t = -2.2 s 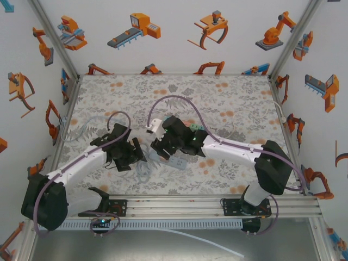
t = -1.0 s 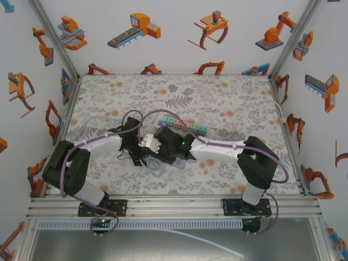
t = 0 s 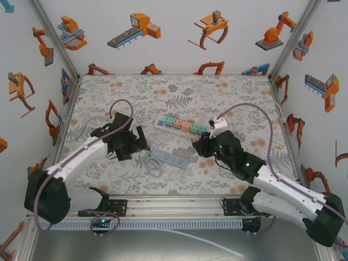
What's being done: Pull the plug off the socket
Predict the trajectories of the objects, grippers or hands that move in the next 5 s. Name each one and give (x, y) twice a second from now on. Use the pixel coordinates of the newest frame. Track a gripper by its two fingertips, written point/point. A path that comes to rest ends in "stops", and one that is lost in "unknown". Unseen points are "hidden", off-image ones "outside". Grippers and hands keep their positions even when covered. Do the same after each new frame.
dusty pink plug: (196, 142) (201, 160) (202, 167) stops
teal plug: (202, 130) (202, 130) (202, 130) hidden hidden (202, 130) hidden (201, 130) (201, 129) (200, 117) (203, 115)
robot's left gripper: (129, 149)/(146, 141) (132, 128)/(147, 134) (132, 126)/(148, 130) (129, 121)/(146, 115) (139, 105)/(155, 98) (146, 110)/(161, 104) (152, 117)/(163, 113) (150, 125)/(160, 121) (151, 125)/(160, 121) (149, 124)/(160, 120) (140, 105)/(154, 103)
robot's right gripper: (196, 136)/(201, 134) (204, 158)/(209, 159) (203, 157)/(213, 161) (203, 131)/(218, 124) (193, 121)/(201, 110) (194, 127)/(198, 121) (192, 129)/(195, 123) (192, 132)/(194, 127) (193, 128)/(194, 123) (192, 117)/(194, 112) (201, 108)/(206, 106)

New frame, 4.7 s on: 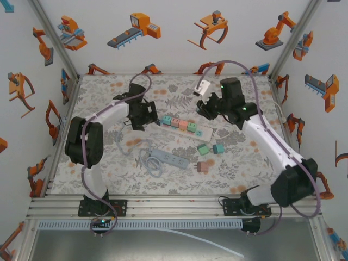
teal plug: (200, 110) (201, 129) (197, 151) (197, 153) (196, 156) stops
robot's left gripper: (145, 121)/(158, 117) (139, 108)/(152, 111) (150, 135)/(155, 156) (155, 142)/(156, 164) (155, 142)/(156, 164) (153, 136)/(158, 156) (140, 118)/(156, 127) (140, 110)/(157, 109) (144, 114)/(159, 110) (146, 119)/(158, 115) (147, 118)/(158, 114)
robot's right gripper: (194, 106)/(198, 101) (202, 120)/(206, 119) (197, 145)/(201, 146) (192, 147)/(197, 148) (197, 148)/(205, 151) (202, 127)/(212, 125) (184, 127)/(192, 117) (184, 126)/(190, 118) (184, 126)/(187, 120) stops

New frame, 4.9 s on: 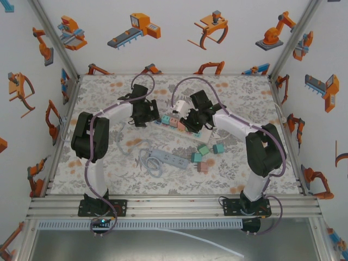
green plug: (190, 127) (197, 121) (204, 114) (212, 108) (212, 125) (212, 143) (212, 161) stops
robot's left gripper: (146, 118)/(158, 115) (146, 117)/(157, 113) (140, 117)/(153, 114) (135, 98)/(150, 99) (141, 123)/(149, 144) (150, 134)/(153, 157) (151, 135)/(154, 158) (151, 135)/(154, 158) (144, 123)/(155, 140) (135, 107)/(152, 107) (139, 110)/(154, 106)
robot's right gripper: (183, 126)/(185, 121) (182, 122)/(185, 118) (183, 108)/(186, 103) (214, 99)/(220, 99) (222, 133)/(226, 136) (217, 151)/(220, 154) (217, 152)/(221, 156) (222, 147)/(229, 152) (218, 119)/(229, 115) (186, 110)/(198, 98) (174, 118)/(183, 107)

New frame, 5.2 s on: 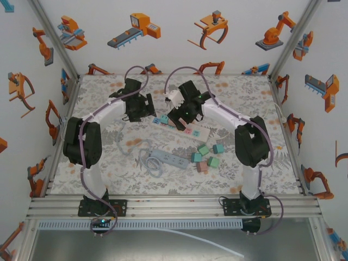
salmon orange plug: (181, 125) hidden hidden hidden hidden hidden (188, 107) (186, 128) (185, 145) (187, 147) (191, 149)
robot's left gripper: (141, 112)/(154, 108) (147, 117)/(156, 114) (148, 118)/(156, 115) (147, 119)/(155, 115) (147, 118)/(154, 114) (138, 105)/(148, 100) (142, 100)/(152, 110) (152, 132)/(153, 157) (155, 137)/(154, 161) (156, 137)/(156, 160) (157, 136)/(157, 158)
robot's right gripper: (173, 122)/(182, 112) (173, 123)/(177, 118) (172, 122)/(175, 118) (172, 123)/(175, 118) (169, 116)/(172, 111) (169, 101)/(173, 96) (190, 99)/(194, 98) (195, 121)/(199, 122) (188, 135)/(192, 137) (190, 137)/(196, 139) (195, 137)/(202, 139)

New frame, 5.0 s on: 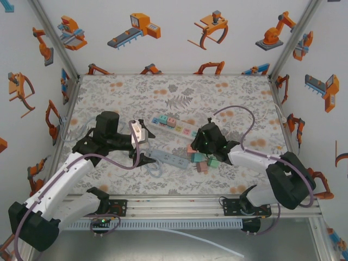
dusty pink plug: (171, 122) (171, 122) (171, 122) (171, 122) (171, 122) hidden hidden hidden hidden (175, 109) (192, 104)
robot's left gripper: (157, 136)/(157, 158) (157, 130)/(159, 153) (148, 110)/(160, 119) (134, 112)/(148, 106) (136, 116)/(148, 110) (142, 119)/(152, 113) (143, 120)/(153, 114) (143, 120)/(153, 115) (143, 120)/(153, 115) (136, 117)/(149, 111) (122, 100)/(141, 100)
robot's right gripper: (195, 137)/(202, 140) (195, 125)/(204, 123) (178, 115)/(190, 104) (164, 109)/(174, 99) (163, 117)/(171, 109) (165, 120)/(169, 114) (165, 120)/(168, 115) (165, 121)/(168, 116) (161, 112)/(164, 107) (163, 99)/(167, 95) (193, 92)/(198, 91)

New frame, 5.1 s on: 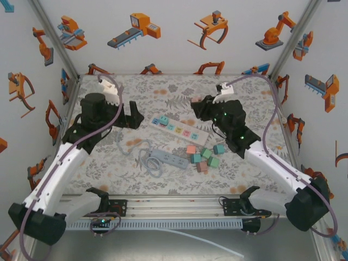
dusty pink plug: (196, 103) (188, 127) (177, 143) (176, 148) stops
robot's left gripper: (124, 104)/(142, 108) (137, 120)/(146, 142) (138, 123)/(146, 146) (139, 126)/(146, 149) (139, 127)/(146, 149) (137, 125)/(145, 147) (129, 113)/(144, 128) (114, 95)/(132, 91) (130, 109)/(141, 100) (142, 113)/(150, 108) (147, 115)/(153, 111)
robot's right gripper: (196, 96)/(202, 95) (189, 120)/(194, 121) (175, 135)/(180, 135) (172, 138)/(177, 139) (175, 139)/(183, 139) (178, 122)/(186, 119) (167, 109)/(175, 100) (151, 109)/(157, 98) (156, 124)/(161, 115) stops

